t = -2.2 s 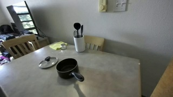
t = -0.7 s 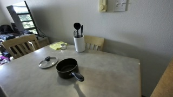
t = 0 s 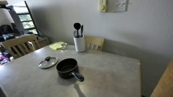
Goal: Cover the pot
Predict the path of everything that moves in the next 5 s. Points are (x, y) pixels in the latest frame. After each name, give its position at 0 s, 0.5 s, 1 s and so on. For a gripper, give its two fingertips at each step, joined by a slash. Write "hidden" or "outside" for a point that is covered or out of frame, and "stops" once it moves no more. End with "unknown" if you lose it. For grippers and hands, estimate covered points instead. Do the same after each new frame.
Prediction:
gripper: (4, 40)/(1, 34) (27, 46)/(20, 41) (28, 47)/(22, 42) (36, 48)/(31, 45) (41, 48)/(34, 46) (49, 50)/(43, 49) (52, 55)/(46, 53) (51, 58)/(44, 57) (52, 57)/(44, 57) (53, 59)/(45, 59) (51, 60)/(47, 60)

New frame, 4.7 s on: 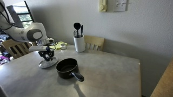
glass pot lid with black knob: (48, 62) (50, 59) (51, 55) (55, 51) (61, 50) (65, 52) (64, 57) (64, 62) (64, 65) (65, 65) (65, 65)
gripper: (52, 60)/(46, 60) (50, 60)/(47, 60) (52, 55)/(48, 55) (56, 48)/(53, 48) (63, 46)/(60, 46) (68, 49)/(64, 49) (69, 56)/(65, 55) (67, 60)/(63, 60) (66, 62)/(62, 62) (67, 62)/(63, 61) (68, 62)/(63, 61)

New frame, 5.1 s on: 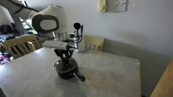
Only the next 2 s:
gripper: (68, 62)/(63, 61) (69, 61)/(65, 60) (69, 61)/(65, 60) (69, 62)/(65, 62) (71, 60)/(62, 60)

